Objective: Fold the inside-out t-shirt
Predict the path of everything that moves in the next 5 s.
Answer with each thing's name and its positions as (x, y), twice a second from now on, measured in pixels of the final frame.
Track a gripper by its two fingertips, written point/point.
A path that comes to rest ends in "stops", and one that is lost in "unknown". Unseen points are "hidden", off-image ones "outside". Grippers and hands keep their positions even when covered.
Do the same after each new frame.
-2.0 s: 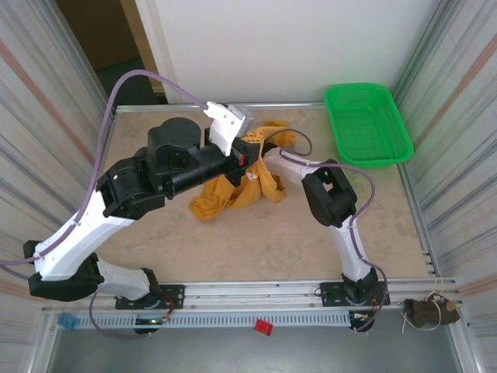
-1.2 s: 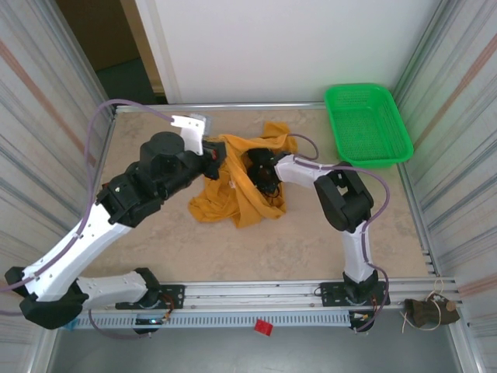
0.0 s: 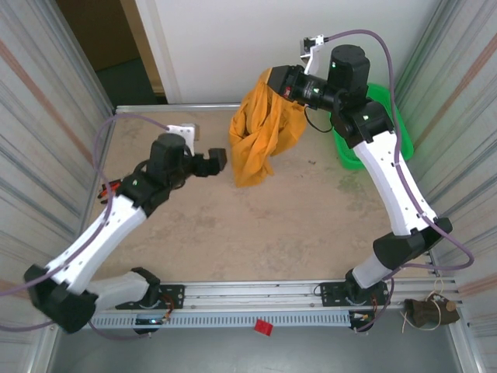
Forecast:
orange t-shirt: (264, 129) (262, 137) (267, 141) (273, 150) (271, 157) (262, 153) (230, 150) (239, 153) (259, 157) (251, 167) (238, 160)
robot's left gripper: (195, 151)/(223, 152) (270, 140)/(289, 153) (241, 192)/(261, 206) (210, 127)/(238, 130) (228, 138)/(251, 141) (248, 128)/(248, 128) (235, 97)/(235, 97) (240, 106)/(240, 106) (231, 110)/(231, 110) (239, 111)/(239, 110) (246, 104)/(246, 104)
robot's right gripper: (265, 75)/(265, 75) (256, 86)/(256, 86) (273, 75)/(273, 75) (274, 99)/(274, 99) (272, 102)/(272, 102) (298, 108)/(298, 108) (281, 148)/(295, 152) (251, 139)/(264, 135) (275, 124)/(275, 124) (276, 128)/(276, 128) (248, 140)/(256, 137)

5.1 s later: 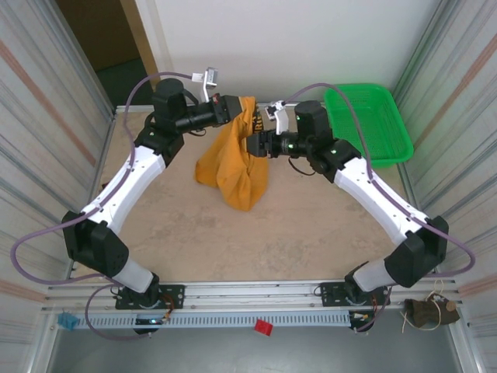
orange t-shirt: (236, 158) (251, 143) (268, 137) (289, 160) (274, 139) (257, 135) (235, 128) (241, 140) (234, 138) (231, 138) (243, 133)
robot's left gripper: (248, 104)/(248, 104) (246, 103)/(246, 103) (214, 75)/(223, 69) (251, 115)/(268, 120) (253, 95)/(272, 100) (249, 83)/(250, 83) (235, 57)/(235, 57) (244, 65)/(244, 65) (219, 65)/(219, 65) (222, 73)/(223, 73) (227, 75)/(227, 75)
robot's right gripper: (244, 141)/(253, 139) (265, 124)/(265, 124) (296, 60)/(296, 60) (280, 78)/(280, 78) (279, 80)/(279, 80) (306, 73)/(306, 73) (261, 109)/(269, 107) (231, 118)/(242, 114) (309, 70)/(309, 70) (245, 104)/(256, 103) (249, 110)/(249, 110)

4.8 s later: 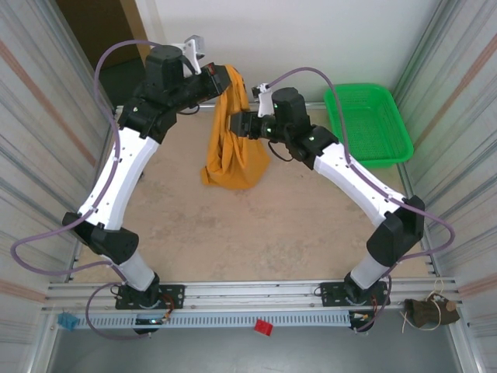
orange t-shirt: (234, 140) (257, 123) (262, 132) (285, 139) (308, 138) (290, 135) (274, 134) (286, 106) (304, 109) (278, 124) (257, 153)
robot's left gripper: (229, 74)/(229, 74) (222, 76)/(222, 76) (231, 53)/(231, 53) (208, 89)/(217, 82) (230, 137)/(245, 133) (238, 138)/(254, 137) (235, 143)/(249, 142) (237, 84)/(237, 84) (233, 107)/(247, 110) (259, 144)/(265, 146) (231, 125)/(231, 125)
robot's right gripper: (231, 119)/(241, 118) (291, 76)/(291, 76) (303, 78)/(303, 78) (313, 71)/(313, 71) (304, 68)/(304, 68) (284, 53)/(284, 53) (275, 29)/(275, 29) outside outside (279, 13)/(279, 13) (298, 131)/(299, 132)

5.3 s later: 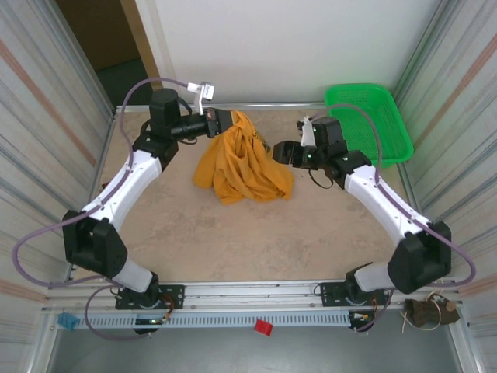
orange t-shirt: (242, 164) (248, 163) (251, 164) (259, 165) (263, 165) (260, 162) (254, 165) stops
robot's left gripper: (238, 117)/(238, 117) (249, 119)/(249, 119) (236, 122)/(239, 121) (229, 133)/(244, 138) (245, 144)/(263, 150) (241, 133)/(242, 133) (247, 130)/(247, 130) (242, 131)/(243, 131) (247, 124)/(247, 124) stops
robot's right gripper: (274, 152)/(287, 154) (250, 138)/(266, 134) (266, 133)/(266, 133) (271, 130)/(271, 130) (269, 132)/(269, 132) (289, 123)/(297, 128) (255, 130)/(265, 136) (260, 153)/(260, 153) (275, 119)/(287, 120) (250, 131)/(256, 130) (255, 133)/(259, 133)

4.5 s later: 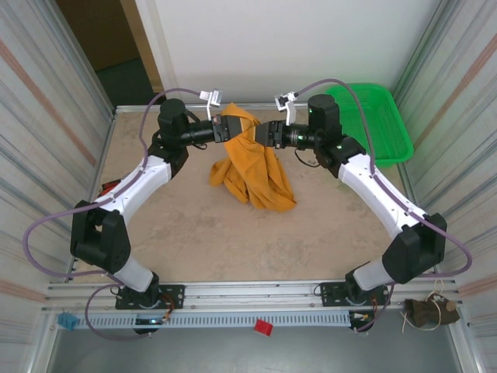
robot's left gripper: (250, 125)/(250, 125) (250, 126)/(250, 126) (247, 127)/(247, 127) (240, 125)/(240, 125) (246, 119)/(246, 119) (246, 114)/(246, 114) (248, 116)/(248, 116) (250, 117)/(250, 117) (249, 136)/(255, 137) (236, 149)/(243, 148) (240, 130)/(251, 136)
robot's right gripper: (251, 131)/(256, 130) (255, 133)/(259, 133) (268, 120)/(268, 120) (270, 123)/(270, 123) (257, 147)/(259, 148) (263, 123)/(268, 122) (253, 124)/(258, 124) (259, 122)/(259, 122) (267, 106)/(267, 106) (269, 99)/(269, 99) (260, 116)/(260, 116)

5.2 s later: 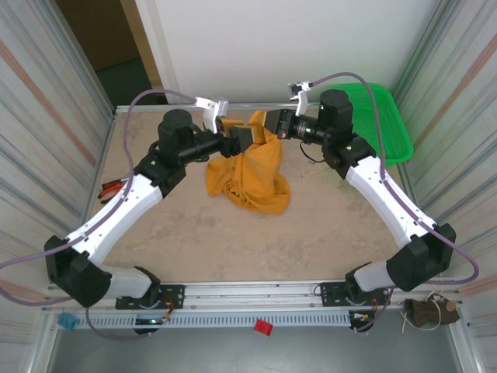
robot's left gripper: (243, 124)/(256, 131) (259, 136)/(259, 136) (255, 125)/(255, 125) (243, 122)/(243, 122) (252, 124)/(252, 125) (249, 126)/(250, 126) (238, 126)/(246, 128) (265, 126)/(274, 137) (269, 132)/(274, 139) (275, 140)/(275, 140) (268, 119)/(268, 119)
robot's right gripper: (260, 116)/(260, 116) (265, 115)/(271, 116) (265, 135)/(268, 136) (277, 118)/(286, 121) (259, 116)/(268, 120) (283, 102)/(283, 102) (285, 95)/(285, 95) (279, 103)/(279, 103) (278, 104)/(278, 104) (277, 105)/(277, 105) (278, 104)/(283, 106)

